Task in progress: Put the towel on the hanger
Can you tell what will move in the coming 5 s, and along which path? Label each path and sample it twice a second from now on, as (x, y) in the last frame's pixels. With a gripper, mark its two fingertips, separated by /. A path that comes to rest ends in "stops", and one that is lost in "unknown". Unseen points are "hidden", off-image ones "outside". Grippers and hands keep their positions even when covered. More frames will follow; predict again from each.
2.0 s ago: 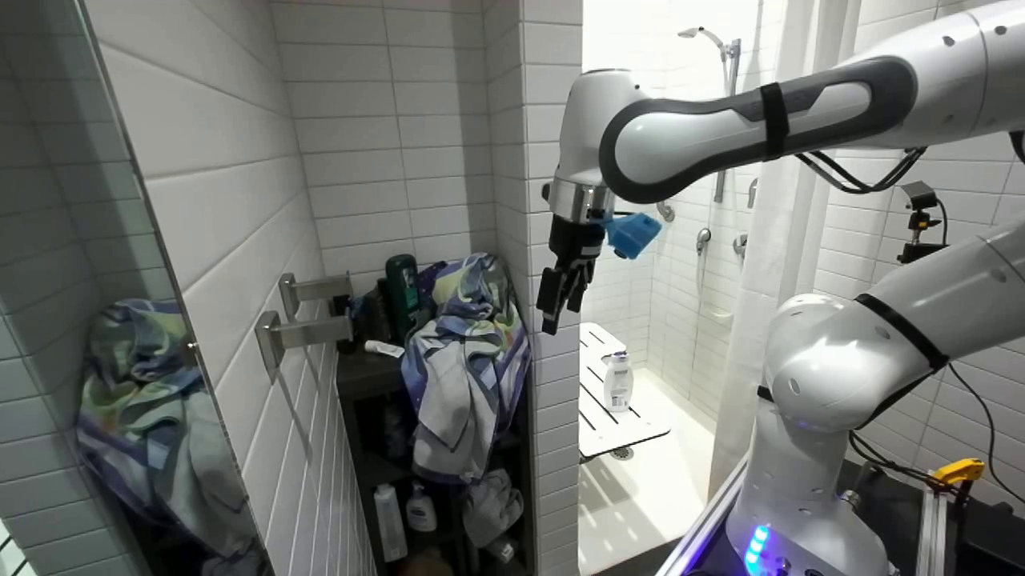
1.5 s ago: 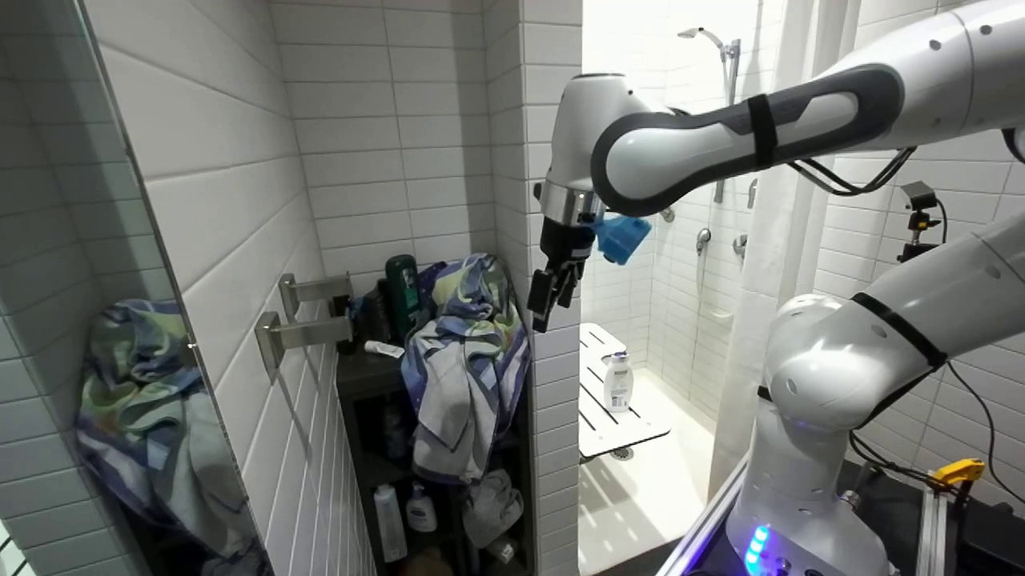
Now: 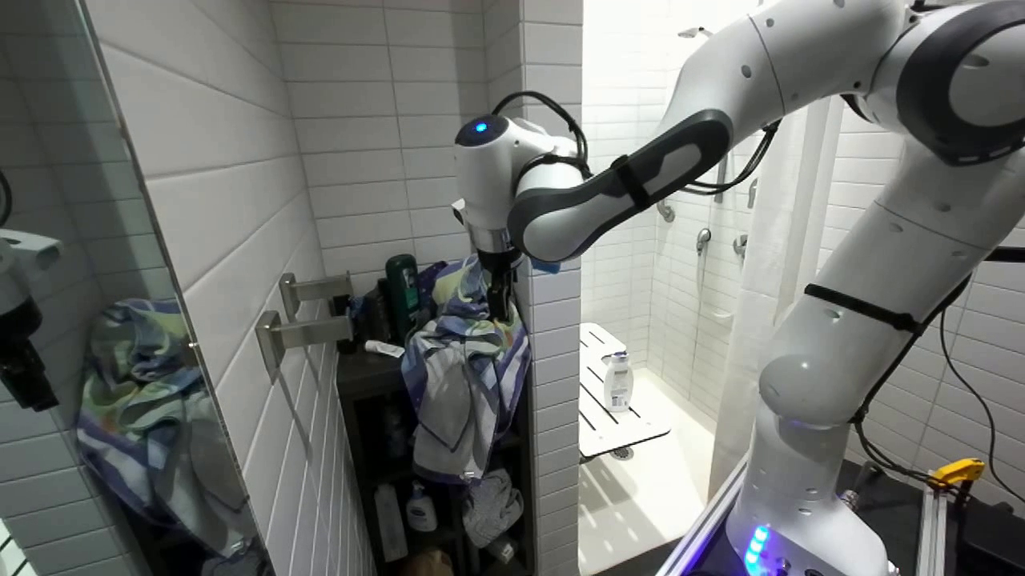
gripper: (511, 283)/(503, 319) (483, 271)/(482, 309) (480, 279)/(479, 315) (480, 290)/(479, 323) (479, 292)/(476, 325) (475, 278)/(474, 311) (473, 279)/(472, 311) (469, 275)/(469, 307) (472, 271)/(471, 303) (470, 283)/(469, 308) (467, 297)/(466, 306)

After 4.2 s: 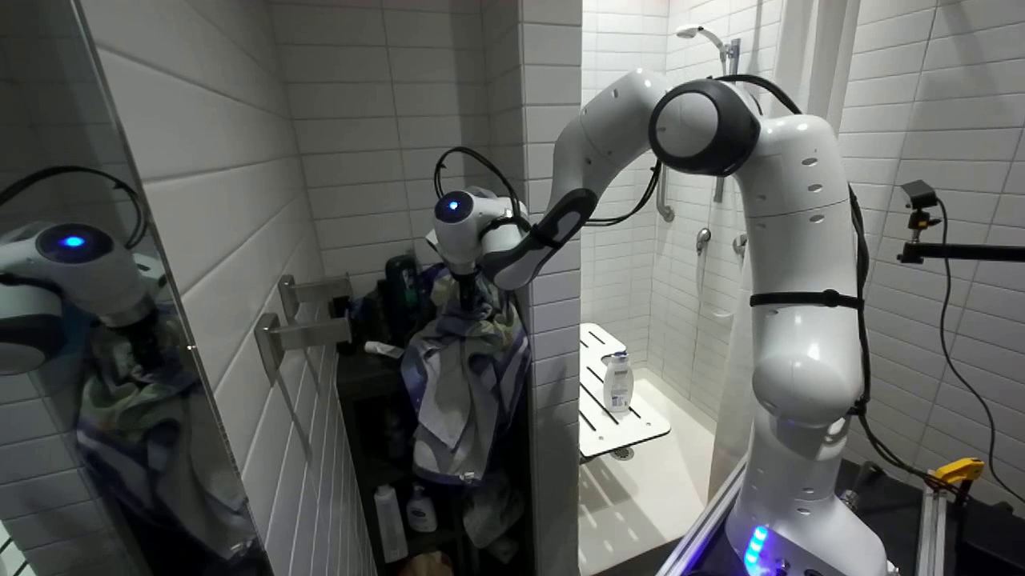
blue patterned towel: (464, 366) (464, 368) (464, 369) (463, 372) (473, 373) (487, 373) (496, 372) (491, 367) (462, 371) (415, 382) (382, 394)
gripper: (471, 275)/(470, 306) (470, 290)/(468, 308) (466, 299)/(466, 304) (465, 295)/(464, 299) (473, 269)/(473, 273) (485, 244)/(486, 247) (481, 225)/(483, 229) (469, 204)/(472, 208) (441, 188)/(445, 193) (384, 201)/(388, 205) (347, 202)/(351, 207)

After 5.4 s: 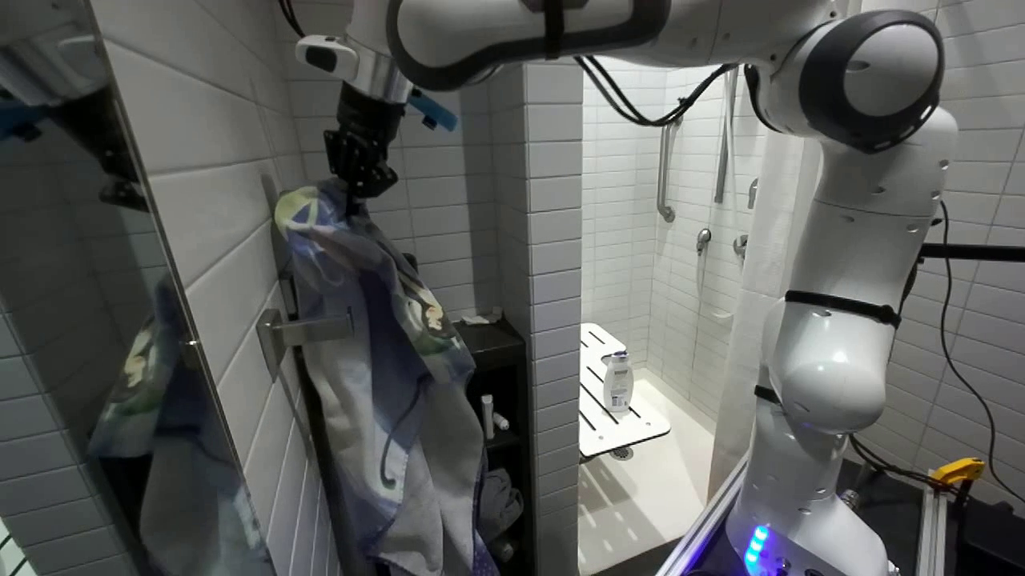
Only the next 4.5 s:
blue patterned towel: (386, 397) (367, 388) (378, 403) (375, 420) stops
gripper: (346, 209)/(350, 213) (344, 230)/(349, 234) (346, 233)/(353, 239) (350, 217)/(371, 237) (380, 211)/(403, 235) (472, 229)/(489, 250) (525, 248)/(542, 271) stops

